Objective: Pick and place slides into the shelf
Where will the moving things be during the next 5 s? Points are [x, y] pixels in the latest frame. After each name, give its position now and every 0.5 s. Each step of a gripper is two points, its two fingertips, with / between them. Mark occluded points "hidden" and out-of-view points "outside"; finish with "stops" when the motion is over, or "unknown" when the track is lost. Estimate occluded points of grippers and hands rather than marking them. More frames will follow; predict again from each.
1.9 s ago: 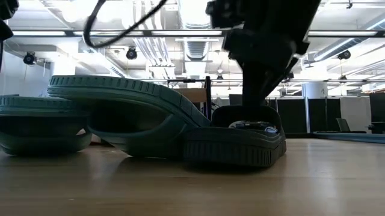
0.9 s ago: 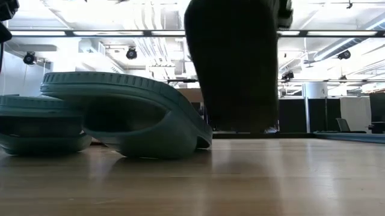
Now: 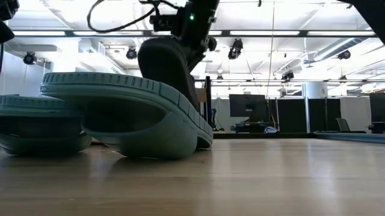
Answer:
black slide sandal: [170, 79] [177, 104] hidden hidden hidden hidden hidden hidden hidden hidden hidden
robot's right gripper: [179, 82]/[179, 82] [184, 103]/[184, 103] [188, 113]/[188, 113] [187, 115]/[188, 114] [173, 103]/[179, 98] [172, 99]/[175, 100] [172, 121]/[173, 121] [179, 120]/[180, 120] [173, 138]/[174, 138] [188, 138]/[188, 138] [152, 124]/[153, 124]

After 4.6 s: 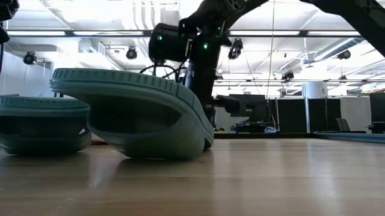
robot's left gripper: outside outside outside outside outside [37, 44]/[37, 44] [86, 70]/[86, 70] [96, 102]/[96, 102] [98, 127]/[98, 127] [114, 112]/[114, 112] [48, 109]/[48, 109]
robot's right gripper: [189, 138]/[190, 138] [145, 123]/[145, 123] [129, 133]/[129, 133] [114, 126]/[115, 126] [95, 124]/[96, 124] [140, 54]/[140, 54] [192, 22]/[192, 22] [202, 28]/[202, 28] [204, 34]/[204, 34] [204, 35]/[204, 35] [206, 36]/[207, 36]

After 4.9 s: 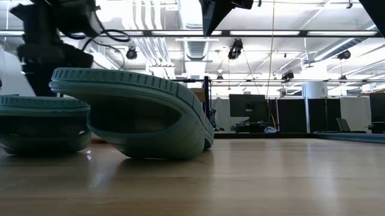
robot's left gripper: [57, 109]/[57, 109] [31, 129]/[31, 129] [65, 125]/[65, 125] [72, 130]/[72, 130] [91, 123]/[91, 123] [107, 129]/[107, 129] [133, 128]/[133, 128] [139, 115]/[139, 115] [147, 101]/[147, 101] [181, 118]/[181, 118] [198, 122]/[198, 122]
robot's right gripper: [206, 36]/[207, 36] [206, 36]/[207, 36] [206, 36]/[207, 36] [207, 36]/[207, 36] [207, 36]/[207, 36] [207, 36]/[207, 36] [207, 36]/[207, 36] [207, 36]/[207, 36] [207, 34]/[208, 34] [209, 25]/[210, 26] [211, 15]/[212, 15]

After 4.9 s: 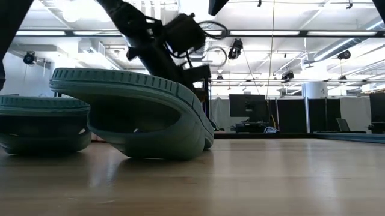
green slide sandal: [137, 112] [137, 112] [137, 112] [137, 112] [137, 112] [137, 112] [137, 112] [126, 118] [112, 124] [108, 127] [103, 130]
robot's left gripper: [200, 117]/[200, 117] [197, 102]/[197, 102] [175, 76]/[175, 76] [101, 28]/[101, 28] [54, 21]/[54, 21] [15, 49]/[15, 49] [30, 50]/[30, 50] [26, 49]/[26, 49] [21, 48]/[21, 48] stops
robot's right gripper: [211, 16]/[212, 16] [211, 14]/[212, 15] [214, 16]/[215, 17] [269, 17]/[269, 17] [214, 30]/[214, 30] [215, 44]/[234, 61] [183, 61]/[221, 98] [163, 79]/[194, 115] [141, 97]/[167, 132] [141, 108]/[161, 134] [143, 111]/[166, 139]

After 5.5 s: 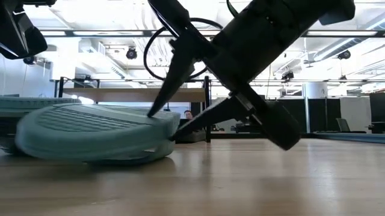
green slide sandal: [99, 133] [127, 119] [138, 113] [138, 117] [134, 117] [128, 114] [151, 114] [192, 116] [233, 118] [233, 125] [232, 131]
robot's left gripper: [21, 48]/[21, 48] [21, 50]/[21, 50] [21, 50]/[21, 50] [21, 50]/[21, 50] [21, 50]/[21, 50] [21, 50]/[21, 50] [21, 50]/[21, 50] [22, 50]/[22, 50] [23, 50]/[23, 50] [25, 50]/[25, 50] [71, 2]/[71, 2]
robot's right gripper: [155, 119]/[171, 137] [198, 107]/[225, 123] [182, 83]/[214, 109] [161, 79]/[195, 112] [161, 90]/[193, 119] [169, 95]/[174, 100] [193, 28]/[195, 30] [245, 51]/[244, 50] [296, 91]/[285, 86] [361, 91]/[339, 91] [229, 60]/[248, 70]

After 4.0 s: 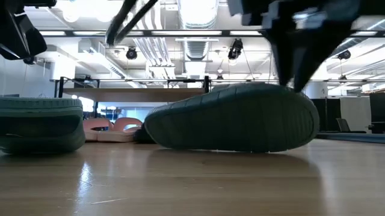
green slide sandal: [233, 118] [233, 125] [232, 131] [232, 137] [232, 137] [232, 137] [232, 137] [235, 137] [236, 137] [200, 95] [155, 42]
robot's left gripper: [23, 50]/[23, 50] [25, 50]/[25, 50] [71, 2]/[71, 2] [94, 38]/[94, 38] [148, 53]/[148, 53] [197, 74]/[199, 60] [213, 106]/[220, 89] [228, 106]/[234, 90] [229, 101]/[229, 101] [219, 40]/[219, 40] [162, 11]/[162, 11]
robot's right gripper: [296, 91]/[285, 86] [361, 91]/[339, 91] [229, 60]/[248, 70] outside outside outside outside outside outside outside outside

